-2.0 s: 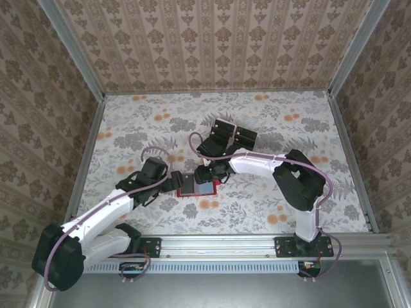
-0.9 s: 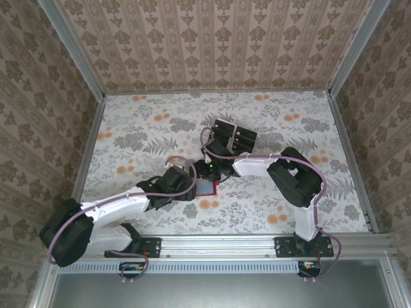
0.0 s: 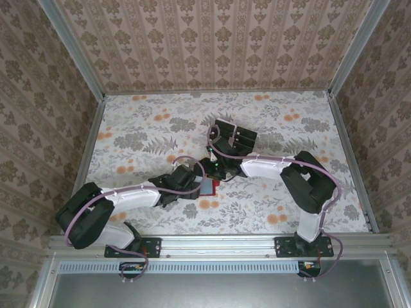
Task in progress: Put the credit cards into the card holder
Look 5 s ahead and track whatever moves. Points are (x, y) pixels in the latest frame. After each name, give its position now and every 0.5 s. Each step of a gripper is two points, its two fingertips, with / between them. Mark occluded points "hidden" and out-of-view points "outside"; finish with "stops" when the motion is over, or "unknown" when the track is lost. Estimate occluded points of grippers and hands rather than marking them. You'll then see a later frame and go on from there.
robot's left gripper: (173, 184)/(194, 187) (172, 184)/(194, 187) (172, 184)/(194, 187) (172, 184)/(194, 187) (160, 177)/(182, 175) (150, 183)/(172, 178) (151, 185)/(172, 180) (155, 182)/(177, 179) (157, 181)/(179, 178) stops
robot's right gripper: (195, 173)/(205, 175) (202, 180)/(211, 182) (200, 180)/(208, 183) (199, 180)/(204, 182) (187, 176)/(196, 179) (176, 180)/(186, 182) (175, 177)/(185, 179) (206, 140)/(216, 139) (233, 147)/(242, 141) (238, 149)/(245, 143) (240, 150)/(244, 146)

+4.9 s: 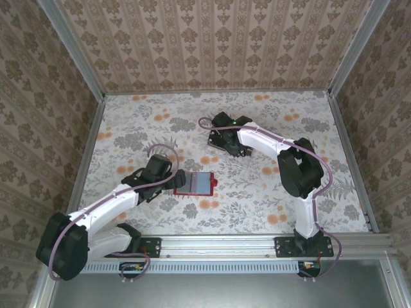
red card holder: (195, 184) (195, 184) (195, 184) (195, 184) (195, 184) (195, 184) (194, 184) (194, 184) (194, 183) (201, 180) (203, 179)
black credit card: (217, 144) (217, 143) (218, 142) hidden hidden (214, 159) (201, 176) hidden hidden (206, 176) (209, 173)
clear stand with black cards: (231, 141) (232, 140) (232, 139) (236, 137) stops
robot's left gripper: (159, 179)/(180, 176) (159, 179)/(181, 176) (160, 179)/(182, 176) (160, 179)/(182, 176) (161, 179)/(182, 176) (156, 177)/(177, 174) (149, 180)/(171, 175) (149, 181)/(172, 177) (150, 182)/(172, 177) (154, 182)/(176, 178) (165, 178)/(187, 177)
robot's right gripper: (240, 150)/(245, 146) (241, 149)/(244, 146) (242, 148)/(244, 145) (244, 146)/(244, 146) (239, 140)/(239, 140) (214, 151)/(214, 151) (205, 181)/(205, 181) (197, 178)/(197, 178) (201, 182)/(201, 182) (211, 175)/(211, 175) (211, 171)/(211, 171)

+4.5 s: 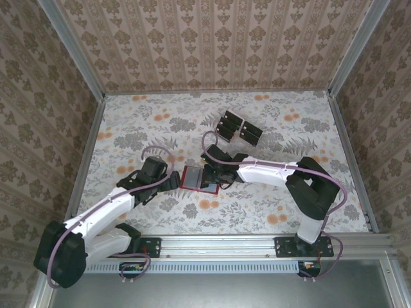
black credit card: (206, 176) (209, 173) (212, 170) (214, 169) (212, 171) (211, 171) (211, 171) (210, 173) (210, 175) (209, 177) (208, 178)
robot's left gripper: (153, 182)/(174, 178) (163, 180)/(185, 178) (170, 178)/(191, 177) (172, 179)/(194, 179) (169, 180)/(191, 180) stops
robot's right gripper: (209, 177)/(209, 177) (211, 173)/(211, 173) (217, 171)/(217, 171) (217, 169)/(217, 169) (215, 171)/(215, 171) (214, 171)/(214, 171) (214, 172)/(214, 172) (214, 173)/(214, 173) (213, 175)/(213, 175) (214, 178)/(214, 178) (213, 180)/(213, 180)

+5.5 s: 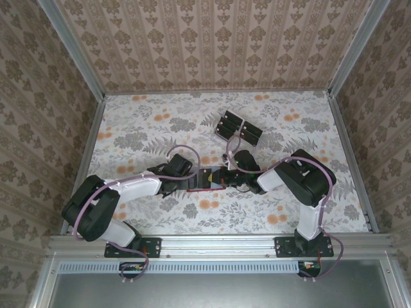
black credit card: (205, 178) (203, 178) (203, 178) (204, 178) (202, 178) (197, 178) stops
robot's left gripper: (169, 180)/(190, 180) (169, 180)/(190, 180) (166, 181)/(188, 181) (163, 181)/(185, 180) (163, 182)/(184, 181) (163, 182)/(184, 181) (162, 181)/(184, 179) (158, 174)/(180, 171) (157, 176)/(179, 173) (158, 177)/(179, 174) (161, 178)/(183, 175)
robot's right gripper: (209, 179)/(209, 179) (208, 179)/(208, 179) (207, 176)/(213, 177) (212, 178)/(213, 178) (208, 177)/(209, 177) (200, 178)/(202, 178) (198, 175)/(205, 176) (203, 173)/(205, 174) (202, 175)/(203, 175) (198, 177)/(199, 177) (200, 171)/(210, 169)

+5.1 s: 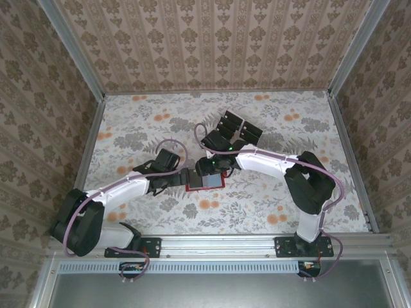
robot's left gripper: (163, 179)/(184, 176) (165, 181)/(187, 178) (165, 181)/(187, 179) (170, 181)/(192, 181) (180, 179)/(201, 181) (184, 178)/(205, 181) (184, 178)/(205, 181) (184, 177)/(205, 180) (184, 177)/(205, 180) (184, 177)/(205, 179) (171, 171)/(193, 171)
robot's right gripper: (200, 171)/(210, 169) (206, 171)/(216, 169) (202, 174)/(213, 173) (198, 173)/(208, 174) (198, 171)/(208, 174) (197, 171)/(207, 174) (201, 169)/(211, 172) (205, 168)/(215, 171) (205, 170)/(215, 173) (202, 169)/(211, 172) (190, 165)/(199, 168)

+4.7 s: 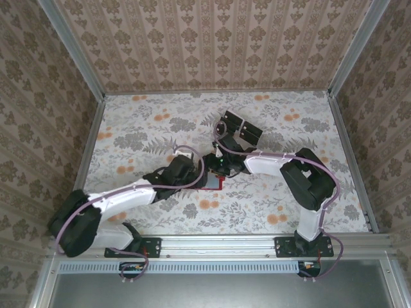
robot's left gripper: (181, 172)/(202, 174) (163, 173)/(185, 171) (157, 179)/(178, 175) (159, 181)/(181, 178) (160, 179)/(182, 176) stops
robot's right gripper: (200, 168)/(209, 171) (185, 171)/(195, 173) (184, 171)/(194, 172) (214, 133)/(225, 132) (244, 133)/(253, 130) (247, 133)/(254, 130) (247, 134)/(253, 131) (248, 136)/(253, 133) stops

